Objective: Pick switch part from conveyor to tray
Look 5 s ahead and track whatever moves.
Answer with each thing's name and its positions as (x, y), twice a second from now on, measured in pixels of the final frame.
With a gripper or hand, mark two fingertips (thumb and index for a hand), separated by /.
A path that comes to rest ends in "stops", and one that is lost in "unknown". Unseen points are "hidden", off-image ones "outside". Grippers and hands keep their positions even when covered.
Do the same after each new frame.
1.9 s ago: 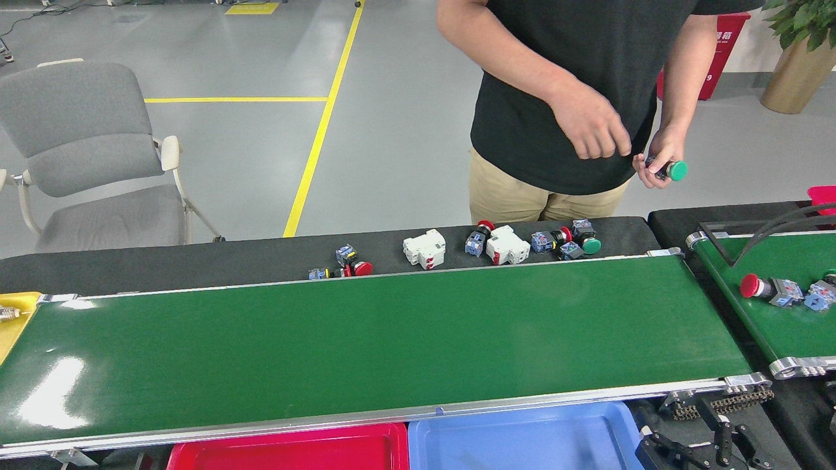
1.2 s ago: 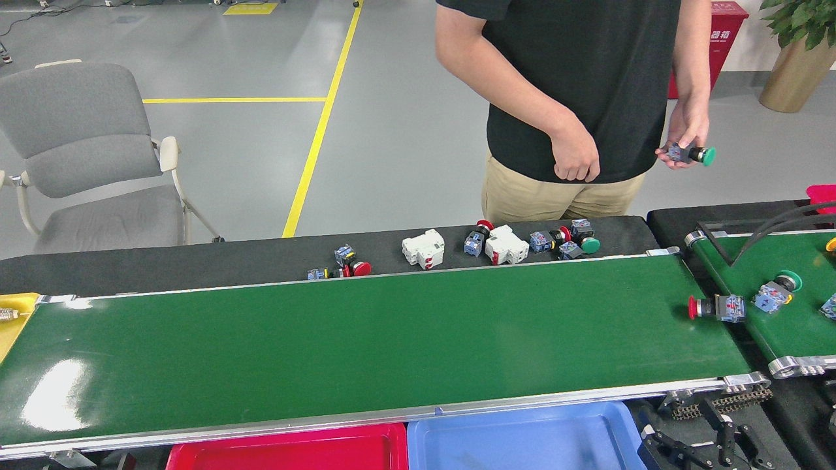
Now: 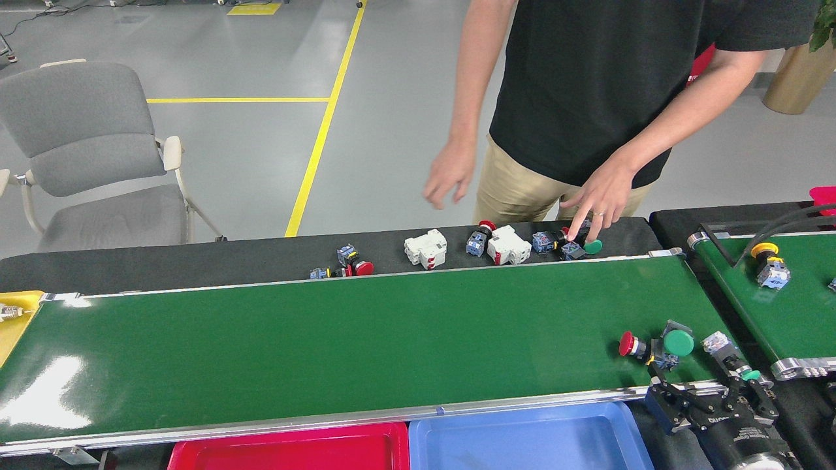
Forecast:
red push-button switch: (648, 351) (622, 351) (603, 341) (482, 375) (343, 450) hidden hidden hidden hidden hidden hidden
green push-button switch: (678, 338) (654, 338) (621, 325) (599, 334) (583, 341) (552, 343) (520, 345) (490, 347) (456, 350) (430, 351) (394, 353)
green push-button switch: (731, 356) (710, 363) (683, 364) (651, 368) (630, 375) (598, 377) (566, 380) (531, 385) (470, 418) hidden hidden
yellow push-button switch: (769, 265) (751, 269) (718, 292) (679, 293) (666, 301) (636, 304) (604, 304) (576, 306) (544, 308) (519, 309) (483, 311)
green push-button switch: (833, 285) (820, 290) (790, 293) (733, 314) (695, 330) (663, 334) (632, 336) (603, 337) (571, 339) (546, 341) (509, 342)
red push-button switch: (353, 260) (353, 260) (358, 223) (410, 166) (552, 157) (716, 245) (810, 315) (774, 325) (712, 366) (685, 368) (648, 367)
red push-button switch: (330, 273) (332, 272) (342, 226) (398, 172) (540, 167) (717, 230) (828, 280) (804, 285) (766, 291) (719, 325) (683, 325)
green push-button switch: (587, 236) (594, 234) (581, 220) (559, 222) (611, 202) hidden hidden hidden (809, 294) (774, 296) (709, 315)
red push-button switch: (550, 239) (565, 238) (566, 238) (566, 237) (625, 217) hidden hidden hidden hidden (833, 304) (798, 296)
red push-button switch: (568, 251) (581, 248) (582, 248) (585, 248) (597, 251) (596, 251) (595, 250) (601, 248) (619, 243) (610, 244) (775, 174)
red push-button switch: (479, 238) (479, 238) (479, 238) (481, 238) (490, 239) (489, 239) (487, 239) (499, 240) (571, 246) (568, 249) (623, 200)
white circuit breaker: (425, 248) (425, 248) (425, 248) (427, 248) (436, 249) (434, 249) (433, 249) (451, 250) (543, 252) (538, 253) (530, 252)
white circuit breaker: (507, 245) (507, 245) (507, 245) (509, 245) (519, 248) (517, 247) (517, 247) (529, 247) (599, 251) (597, 252) (591, 251)
hand on the left: (457, 201)/(438, 208) (344, 271)/(319, 272) (363, 225)/(329, 233) (423, 166)/(391, 187) (564, 146)/(534, 179) (631, 160)/(615, 189) (546, 178)/(535, 199) (470, 230)/(444, 262) (537, 240)/(522, 264) (586, 232)/(582, 261) (636, 178)/(634, 215)
hand on the right: (563, 205)/(570, 239) (573, 222)/(603, 249) (575, 209)/(587, 232) (555, 221)/(564, 244) (597, 193)/(613, 214) outside (751, 189)/(765, 197) (592, 238)/(620, 256) (606, 234)/(638, 255) (594, 235)/(626, 257) (748, 170)/(796, 185)
robot's left gripper: outside/(112, 458) outside/(111, 458) outside/(110, 457) outside/(110, 454) (61, 444)/(132, 431) (54, 467)/(126, 455) (60, 464)/(131, 452) (60, 463)/(132, 452) (59, 460)/(130, 449) (60, 456)/(131, 444) (238, 378)/(295, 386)
robot's right gripper: (714, 364)/(656, 368) (655, 349)/(604, 358) (596, 337)/(595, 337) (491, 350)/(490, 350) (378, 421)/outside (644, 421)/(590, 429) (622, 393)/(566, 401) (538, 374)/(535, 375) (472, 407)/(454, 428) (418, 397)/(383, 454) (648, 406)/(588, 406)

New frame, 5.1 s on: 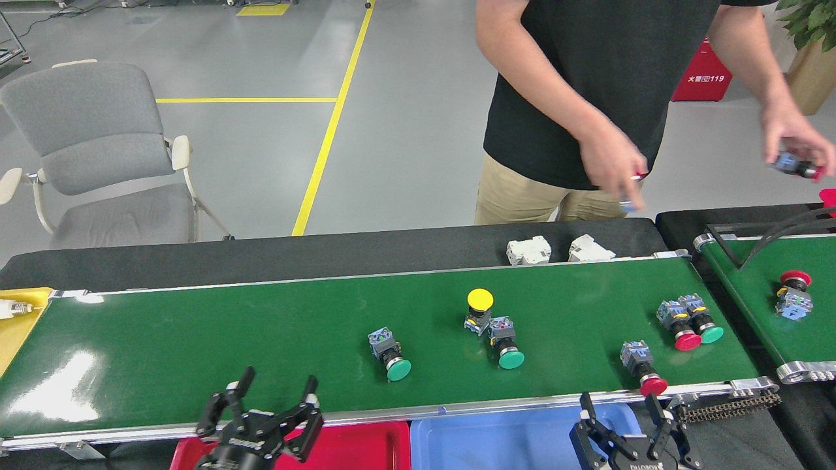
green push-button switch: (389, 354) (348, 358) (320, 359) (296, 372) (294, 439) (287, 460) (282, 464) (287, 464) (285, 461) (285, 461) (294, 462)
yellow push-button switch: (478, 311) (438, 312) (412, 315) (387, 316) (370, 317) (343, 318) (303, 322) (275, 322) (247, 323) (221, 325) (193, 323)
green push-button switch: (504, 342) (464, 343) (438, 345) (411, 348) (392, 349) (366, 351) (325, 354) (297, 354) (268, 354) (252, 360) (270, 448)
red push-button switch: (643, 367) (601, 364) (574, 369) (537, 369) (431, 410) (367, 465) (359, 464) (362, 463) (362, 462) (362, 462) hidden
red push-button switch: (678, 325) (638, 321) (613, 325) (590, 330) (573, 335) (549, 338) (510, 338) (479, 339) (445, 338) (419, 345) (357, 455)
green push-button switch: (700, 317) (659, 315) (635, 319) (612, 322) (596, 329) (572, 333) (532, 331) (502, 332) (464, 330) (436, 333) (372, 427)
red push-button switch: (793, 295) (723, 295) (663, 294) (640, 298) (628, 304) (606, 309) (567, 306) (541, 308) (512, 309) (487, 308) (460, 312)
red push-button switch: (798, 164) (822, 268) (800, 279) (769, 285) (746, 297) (698, 311) (662, 309) (634, 311) (603, 311) (577, 312) (550, 317)
red push-button switch: (631, 193) hidden (831, 266) (813, 276) (802, 286) (767, 306) (714, 321) (689, 325) (658, 325) (632, 327) (606, 330)
white circuit breaker: (529, 252) (517, 249) (520, 249) (529, 250) (548, 241) (616, 198) (707, 163) hidden (830, 281) (813, 285) (789, 291)
white circuit breaker: (590, 251) (578, 248) (581, 248) (584, 248) (648, 232) (826, 240) (823, 312) (795, 323) (748, 330) (728, 340) (703, 346)
hand on the left: (643, 171)/(641, 209) (713, 167)/(735, 198) (506, 211)/(514, 238) (540, 235)/(548, 258) (553, 228)/(549, 252) (618, 183)/(610, 208) (665, 161)/(673, 183) (578, 190)/(567, 210) (539, 209)/(530, 223) outside outside
hand on the right: (769, 161)/(819, 175) outside (563, 221)/(588, 249) (564, 227)/(599, 247) (638, 217)/(669, 238) (771, 170)/(787, 184) (704, 145)/(715, 181) outside (762, 209)/(809, 222) (751, 208)/(804, 221) (761, 213)/(812, 224)
robot's left gripper: (261, 369)/(318, 380) (321, 374)/(377, 386) (294, 356)/(346, 362) (307, 358)/(311, 358) (265, 428)/(314, 456) (137, 444)/(201, 438) (164, 419)/(226, 426) (254, 372)/(310, 393) (248, 357)/(297, 368) (258, 354)/(265, 355) (231, 426)/(281, 451)
robot's right gripper: (647, 393)/(587, 392) (609, 399)/(551, 405) (609, 366)/(560, 369) (546, 361)/(545, 361) (429, 395)/(389, 443) (447, 394)/(400, 439) (638, 385)/(578, 384) (537, 340)/(486, 359) (459, 326)/(424, 342) (426, 326)/(425, 327) (385, 401)/(344, 454)

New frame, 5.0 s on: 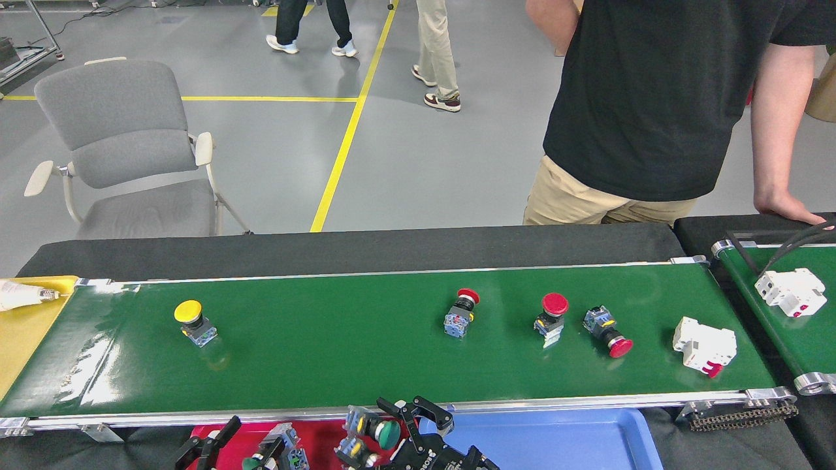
green push-button switch: (294, 462) (287, 467) (283, 468) (276, 468) (274, 469) (293, 465) (299, 466) (299, 469) (302, 469) (300, 467) hidden
yellow push-button switch: (195, 322) (150, 332) (113, 338) (69, 345) (61, 341) (150, 354) (249, 437) (250, 447) (242, 457) (241, 454) (221, 465)
green push-button switch: (270, 448) (261, 450) (256, 452) (248, 454) (246, 454) (266, 446) (280, 445) (299, 445) (303, 444) (303, 441) (282, 451)
red push-button switch: (357, 454) (355, 467) (349, 467) (343, 467) (341, 467) (358, 467) (364, 468) (361, 469) (363, 467) (362, 466) (344, 469)
green push-button switch: (372, 427) (356, 445) (351, 445) (344, 445) (342, 445) (361, 440) (367, 439) (362, 443) (364, 442) (364, 439) (345, 446)
red push-button switch: (461, 312) (422, 315) (388, 317) (349, 320) (317, 323) (314, 318) (295, 318) (259, 324) (234, 324) (208, 322) (152, 338)
red push-button switch: (551, 317) (512, 317) (477, 317) (435, 317) (403, 319) (399, 320) (379, 322) (341, 325) (315, 326) (286, 325) (232, 337)
red push-button switch: (607, 330) (568, 330) (533, 329) (492, 330) (456, 334) (393, 410) (385, 451) (387, 460) (389, 459) (388, 456) (373, 461)
white circuit breaker: (790, 291) (739, 291) (699, 294) (659, 295) (629, 297) (634, 311) (618, 317) (583, 316) (558, 318) (529, 317) (548, 348)
white circuit breaker: (704, 346) (664, 342) (626, 340) (585, 338) (553, 339) (550, 349) (530, 354) (494, 355) (465, 356) (434, 355) (384, 360)
hand on the right: (762, 213)/(813, 225) (747, 205)/(799, 218) (733, 200)/(787, 213) (717, 194)/(770, 206) (712, 192)/(764, 204) (755, 209)/(806, 221) (770, 214)/(821, 227) (759, 209)/(813, 222) (765, 211)/(818, 225) (762, 211)/(814, 224) (727, 197)/(779, 210)
robot's left gripper: (232, 425)/(282, 450) (109, 450)/(174, 446) (69, 373)/(131, 365) (28, 356)/(89, 338) (48, 348)/(61, 344) (154, 318)/(167, 320) (235, 437)/(281, 469) (132, 429)/(195, 429) (110, 424)/(174, 424) (142, 338)/(192, 345) (102, 360)/(154, 359)
robot's right gripper: (385, 401)/(344, 454) (538, 392)/(484, 409) (613, 376)/(554, 376) (513, 324)/(462, 339) (453, 336)/(449, 338) (407, 389)/(366, 439) (453, 392)/(405, 435) (644, 390)/(581, 386) (583, 331)/(528, 333) (531, 311)/(525, 312) (591, 373)/(538, 395)

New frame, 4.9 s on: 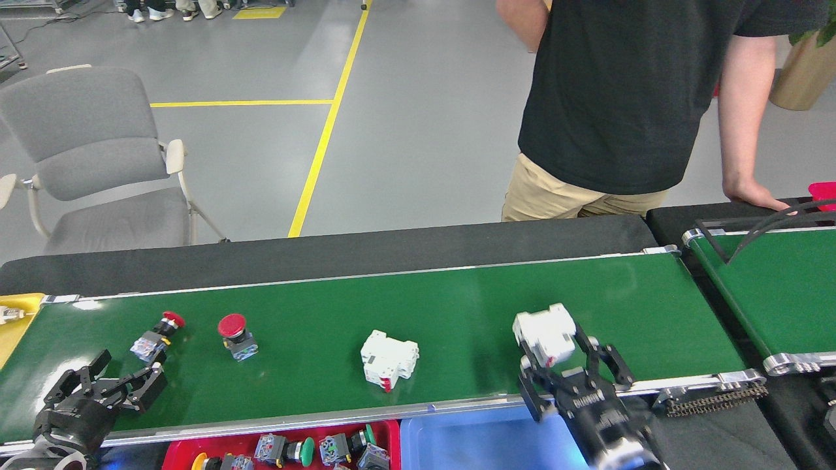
yellow push-button switch: (222, 465) (213, 469) (219, 466) (216, 467) stops
green push-button switch: (283, 450) (273, 457) (282, 453) (280, 457) (280, 457) (274, 461) stops
green push-button switch: (346, 445) (337, 449) (345, 448) (341, 450) (341, 450) (335, 453) stops
red push-button switch: (157, 337) (114, 351) (163, 387) hidden hidden hidden hidden hidden hidden hidden hidden
red push-button switch: (238, 336) (189, 349) (213, 358) (200, 371) (166, 375) (121, 386) (84, 394) (50, 401) (24, 402) (7, 404) hidden
white circuit breaker: (545, 334) (576, 457) (586, 457) (585, 457) (585, 457) (579, 455) stops
white circuit breaker: (389, 359) (343, 364) (324, 367) (290, 373) (256, 378) (211, 387) (174, 393) (145, 392) (155, 380) (340, 403) (446, 443)
hand on the right: (730, 198)/(782, 211) (703, 190)/(754, 200) (721, 196)/(773, 206) (716, 193)/(767, 204) (716, 193)/(767, 204) (704, 189)/(754, 199) stops
robot's left gripper: (106, 358)/(158, 358) (117, 351)/(124, 351) (174, 406)/(182, 409) outside outside (122, 442)/(179, 455) (113, 419)/(168, 426) (107, 402)/(153, 405) (141, 396)/(148, 396) (352, 397)/(359, 401) (416, 437)/outside
robot's right gripper: (571, 353)/(540, 364) (632, 363)/(575, 373) (705, 369)/(643, 366) (698, 380)/(637, 379) (685, 389)/(625, 392) (682, 389)/(623, 393) (673, 389)/(615, 395) stops

